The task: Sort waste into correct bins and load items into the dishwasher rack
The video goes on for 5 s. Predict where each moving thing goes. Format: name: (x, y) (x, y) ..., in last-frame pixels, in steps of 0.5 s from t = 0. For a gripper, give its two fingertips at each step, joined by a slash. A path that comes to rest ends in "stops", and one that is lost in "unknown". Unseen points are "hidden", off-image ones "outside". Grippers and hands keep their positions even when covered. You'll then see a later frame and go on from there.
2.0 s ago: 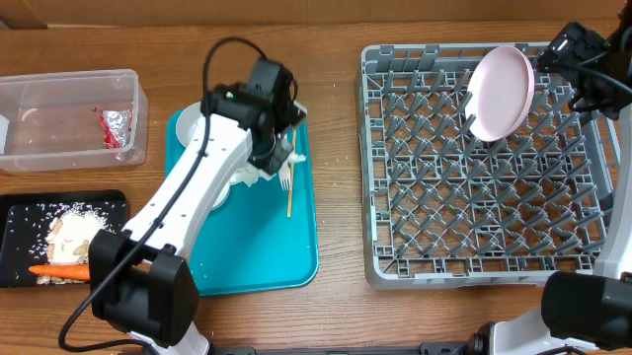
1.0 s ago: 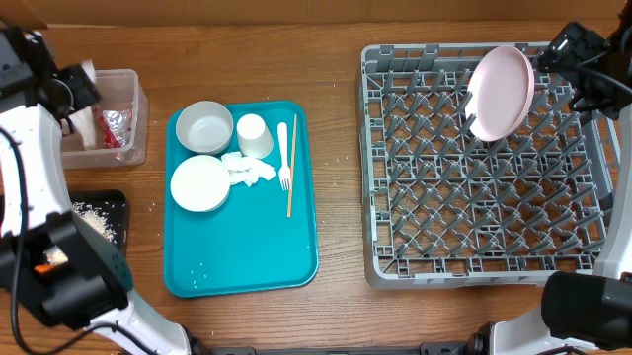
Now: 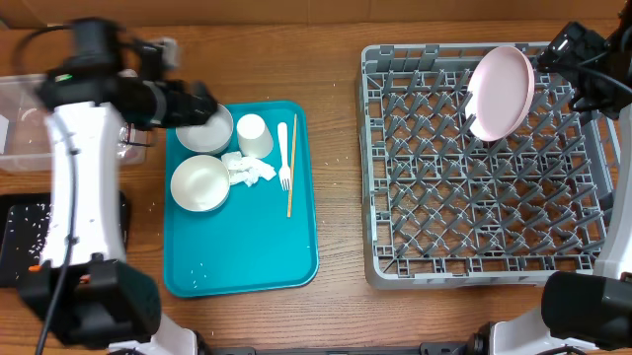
large crumpled white napkin: (247, 169) (247, 169) (247, 169) (247, 169) (247, 169) (246, 165) (225, 141) (174, 93) (128, 100) (82, 120) (60, 132)
robot's left gripper: (182, 114)/(222, 110) (216, 152)/(249, 164) (212, 156)/(243, 170) (218, 151)/(241, 161) (225, 156)/(233, 159) (227, 161)/(227, 161) (223, 120)/(223, 120) (169, 70)/(169, 70) (51, 52)/(52, 52) (30, 123)/(70, 99) (20, 104)/(67, 75)

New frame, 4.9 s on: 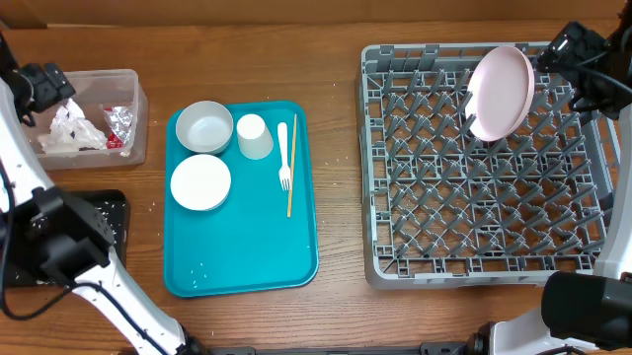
white bowl: (200, 182) (200, 182) (200, 182) (200, 182) (200, 182) (200, 182) (200, 182) (200, 182) (200, 182) (204, 184) (218, 197)
robot's left gripper: (20, 118)/(66, 90) (129, 104)/(177, 83) (199, 113)/(254, 110) (83, 137)/(131, 102) (46, 156)/(87, 111) (29, 160)/(67, 112) (13, 170)/(49, 120) stops
robot's right gripper: (551, 53)/(596, 90) (551, 53)/(596, 90) (551, 53)/(596, 90) (551, 53)/(597, 90) (531, 32)/(570, 69) (358, 90)/(403, 99) (244, 154)/(290, 145) (216, 187)/(255, 175) (218, 191)/(246, 183) (227, 191)/(241, 187) (244, 195)/(249, 194)

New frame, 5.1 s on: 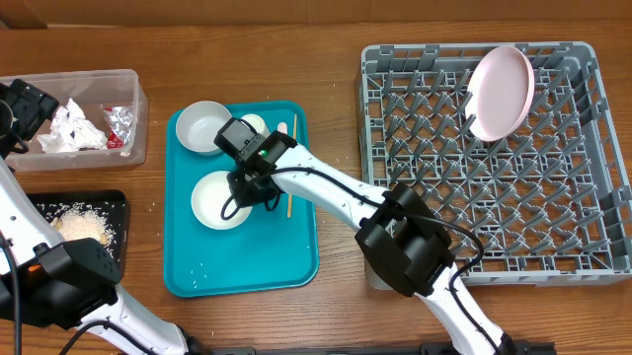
white bowl: (221, 200) (250, 174) (335, 119) (431, 73) hidden hidden hidden hidden (612, 162) (611, 166) (610, 171)
robot's right gripper: (250, 198)/(252, 197) (269, 176)/(269, 176) (382, 114)/(383, 114) (506, 92)/(506, 92) outside outside outside outside outside outside (624, 178)/outside

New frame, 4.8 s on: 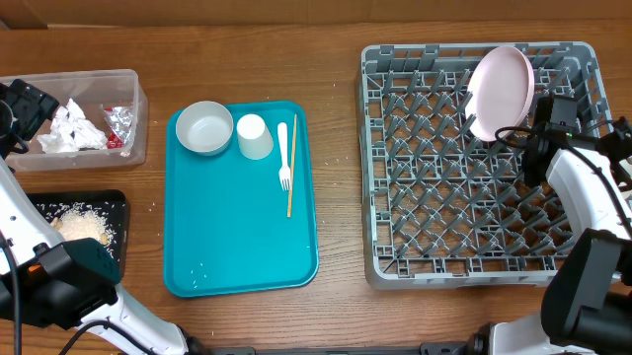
white bowl: (610, 170) (609, 174) hidden (591, 179) (575, 177) (536, 171) (488, 162) (499, 162) (489, 164) (487, 164) (503, 182)
robot's right gripper: (628, 183)/outside (611, 159)/(630, 188) (552, 135)/(586, 160) (559, 157)/(580, 173) (566, 166)/(566, 166) (512, 141)/(512, 141) (477, 149)/(477, 149) (500, 145)/(500, 146) (496, 147)/(496, 147) (495, 144)/(495, 145) (527, 146)/(529, 151)

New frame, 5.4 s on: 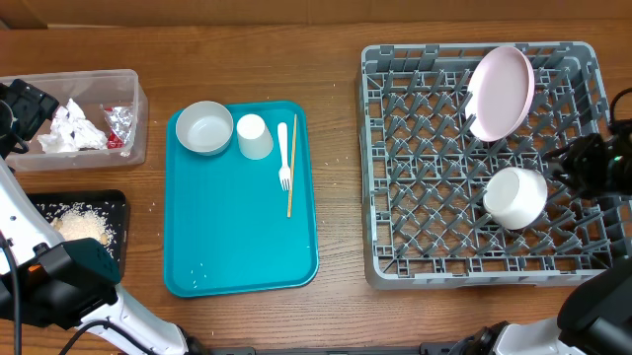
robot's left gripper: (13, 170)/(49, 120) (13, 170)/(49, 120) (13, 170)/(49, 120) (13, 170)/(49, 120) (13, 170)/(49, 120) (13, 170)/(49, 120) (13, 170)/(49, 120) (13, 161)/(45, 109) (101, 129)/(142, 90) (150, 110)/(196, 81) (178, 147)/(211, 124)
robot's right gripper: (547, 155)/(556, 170) (572, 114)/(599, 150) (375, 93)/(409, 84) (287, 142)/(327, 124) (251, 173)/(287, 150) (252, 165)/(292, 139) (280, 129)/(327, 113) (330, 100)/(378, 98) stops

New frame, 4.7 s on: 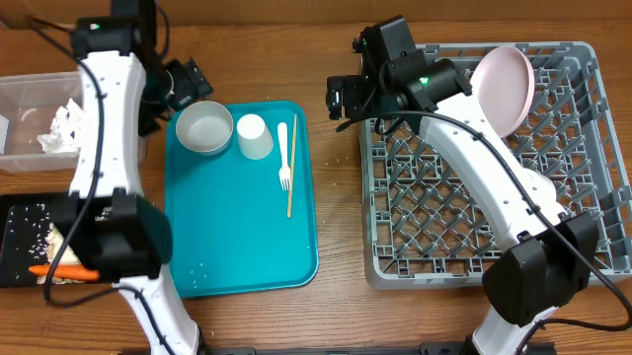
grey bowl: (204, 128) (204, 128) (207, 131) (211, 140) (214, 156) (233, 165) (249, 213) (248, 229) (248, 229) (248, 229) hidden
white paper cup: (255, 136) (255, 136) (256, 136) (260, 141) (270, 152) stops
robot's left gripper: (162, 129)/(204, 100) (184, 156)/(215, 134) (189, 155)/(202, 145) (193, 163)/(193, 163) (187, 172)/(187, 172) (200, 167)/(201, 167) (218, 227)/(219, 227) (213, 235)/(229, 232) (171, 165)/(197, 155) (56, 201)/(94, 157) (56, 202)/(91, 156)
robot's right gripper: (328, 100)/(375, 99) (328, 100)/(375, 100) (328, 100)/(376, 100) (328, 100)/(375, 99) (328, 100)/(375, 100) (328, 100)/(376, 99) (328, 100)/(375, 100) (328, 100)/(375, 100) (307, 129)/(350, 127) (244, 216)/(273, 192) (239, 267)/(257, 244)

